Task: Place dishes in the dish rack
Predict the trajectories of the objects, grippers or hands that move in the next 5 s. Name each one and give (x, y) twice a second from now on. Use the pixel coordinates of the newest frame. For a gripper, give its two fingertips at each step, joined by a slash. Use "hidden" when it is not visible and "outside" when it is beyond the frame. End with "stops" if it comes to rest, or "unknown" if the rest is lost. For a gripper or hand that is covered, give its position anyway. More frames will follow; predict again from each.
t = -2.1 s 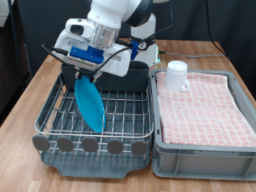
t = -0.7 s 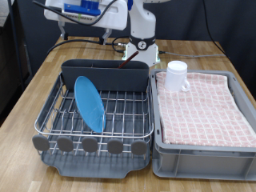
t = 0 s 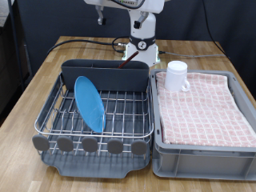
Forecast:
gripper: (103, 25)/(133, 28) (119, 30)/(147, 32) (159, 34)/(184, 32) (189, 37)/(211, 34) (188, 38)/(209, 34) (190, 45)/(210, 41) (188, 56)/(207, 51) (186, 70)/(204, 64) (180, 79)/(198, 74) (176, 87)/(193, 80) (177, 88)/(189, 83)

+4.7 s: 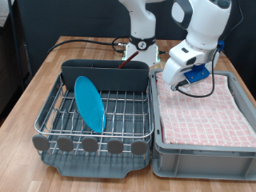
white mug: (176, 77) (176, 77) (176, 76) (176, 66) (175, 55) (168, 48) (166, 48) (163, 56) (160, 74) (156, 92) (153, 107)
gripper: (175, 89)/(193, 82) (179, 87)/(187, 84) (182, 85)/(184, 84) (183, 74)/(185, 73) (182, 62)/(184, 62) (174, 55)/(176, 54) (170, 56)/(172, 56) (170, 57)/(173, 56) (172, 73)/(175, 73) (164, 98)/(167, 98) (155, 111)/(158, 111)

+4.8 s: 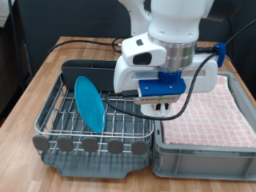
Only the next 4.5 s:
white mug: (154, 103) (151, 114) (148, 126) (148, 138) (145, 146) (141, 155) (140, 158) (139, 158) (141, 156) (141, 156)
gripper: (157, 108)/(161, 108) (151, 116)/(155, 116) (148, 132)/(151, 131) (148, 144)/(151, 143) (146, 151)/(149, 150) (141, 161)/(144, 161) (140, 163)/(143, 163) (131, 165)/(149, 162) (127, 161)/(161, 153) (133, 130)/(170, 121)

